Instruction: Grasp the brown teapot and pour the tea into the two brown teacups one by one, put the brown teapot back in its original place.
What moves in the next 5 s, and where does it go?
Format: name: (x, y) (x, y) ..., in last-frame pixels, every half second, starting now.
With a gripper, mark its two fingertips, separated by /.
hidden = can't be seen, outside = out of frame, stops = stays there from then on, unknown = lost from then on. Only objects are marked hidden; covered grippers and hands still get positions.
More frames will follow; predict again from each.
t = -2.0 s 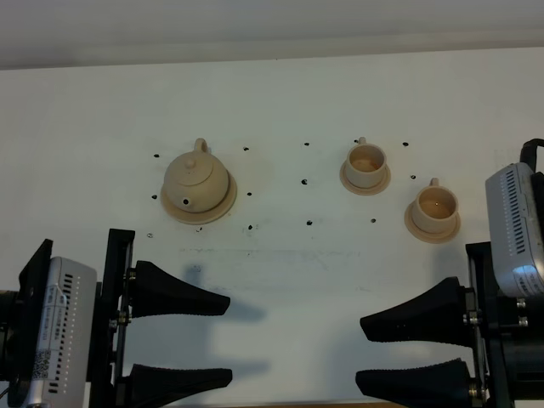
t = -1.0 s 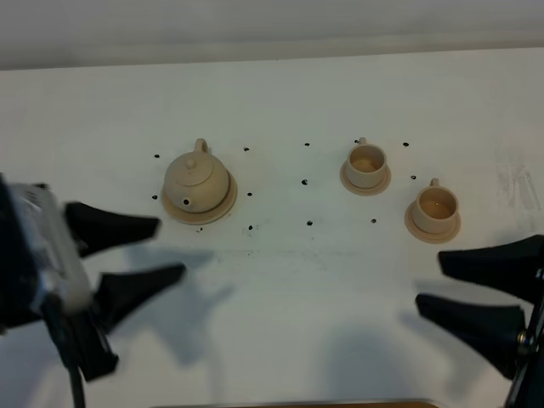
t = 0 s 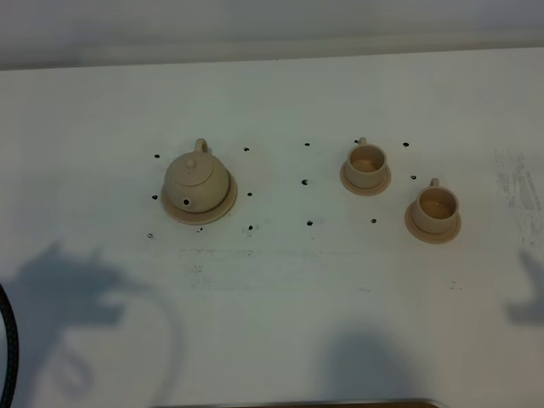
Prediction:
left gripper: outside outside outside outside outside outside outside outside (78, 112)/(117, 109) (128, 108)/(166, 102) (139, 128)/(177, 122)

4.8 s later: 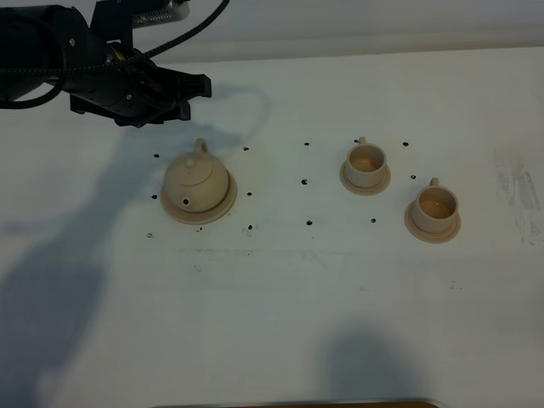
left gripper: (136, 124)/(174, 118) (145, 136)/(185, 131) (167, 132)/(206, 127) (168, 140)/(206, 137) (166, 145)/(204, 144) (163, 144)/(199, 146) (159, 144)/(194, 148) (150, 142)/(185, 147) (142, 142)/(176, 148) (137, 141)/(171, 146) (129, 141)/(162, 148)

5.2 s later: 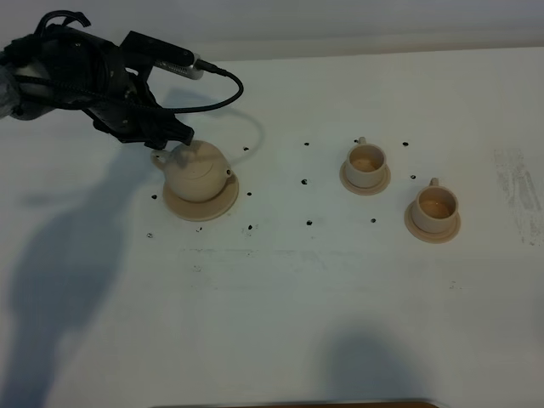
left gripper: (124, 142)/(157, 149) (117, 135)/(152, 143) (109, 139)/(144, 146) (113, 143)/(148, 150) (117, 147)/(152, 153) (119, 148)/(155, 154) (120, 146)/(158, 154) (118, 149)/(157, 159) (104, 145)/(143, 156) (111, 144)/(149, 154) (112, 153)/(150, 161)

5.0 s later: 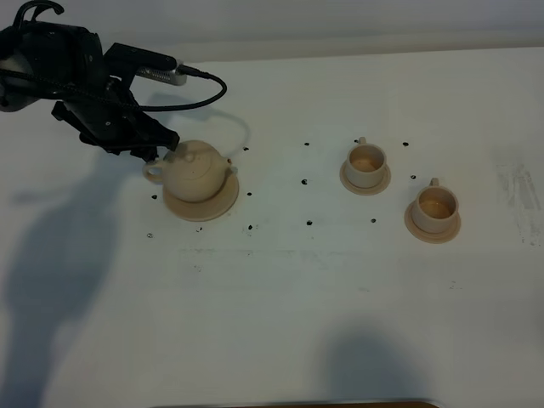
left gripper: (112, 153)/(150, 161) (114, 163)/(149, 170) (118, 170)/(153, 176) (118, 180)/(153, 186) (120, 186)/(154, 193) (124, 186)/(158, 194) (125, 180)/(160, 191) (126, 174)/(161, 189) (124, 181)/(158, 198) (135, 183)/(166, 202) (143, 188)/(171, 207)

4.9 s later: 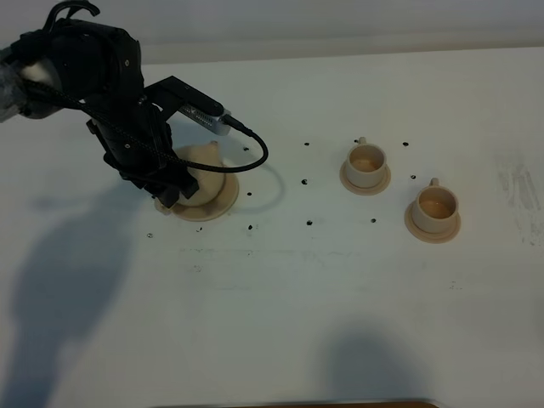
brown teapot: (191, 175) (191, 175) (191, 175) (190, 175) (190, 175) (202, 158) (233, 125) (286, 121) (301, 126) (307, 120) (305, 122)
left gripper: (140, 188)/(169, 207) (149, 191)/(173, 209) (154, 197)/(168, 206) (156, 201)/(163, 206) (155, 199)/(162, 203) (163, 179)/(170, 184) (194, 136)/(201, 142) (248, 126)/(252, 133) (261, 127)/(264, 133) (267, 121)/(270, 127) (265, 115)/(266, 122)

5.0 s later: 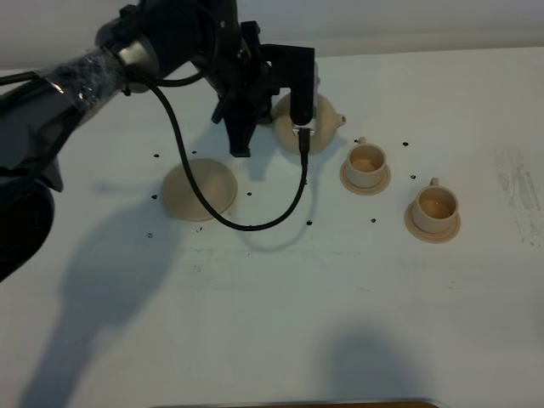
brown teapot: (305, 122) (318, 129) (325, 126) (324, 126) (325, 124) (326, 124) (331, 117) (339, 111) (341, 107) stops
left gripper: (264, 115)/(266, 122) (279, 117)/(281, 124) (287, 112)/(288, 119) (287, 108)/(287, 115) (290, 104)/(289, 110) (294, 100)/(292, 107) (301, 91)/(299, 98) (311, 83)/(309, 90) (316, 77)/(315, 83) (319, 75)/(317, 81) (320, 74)/(318, 80)

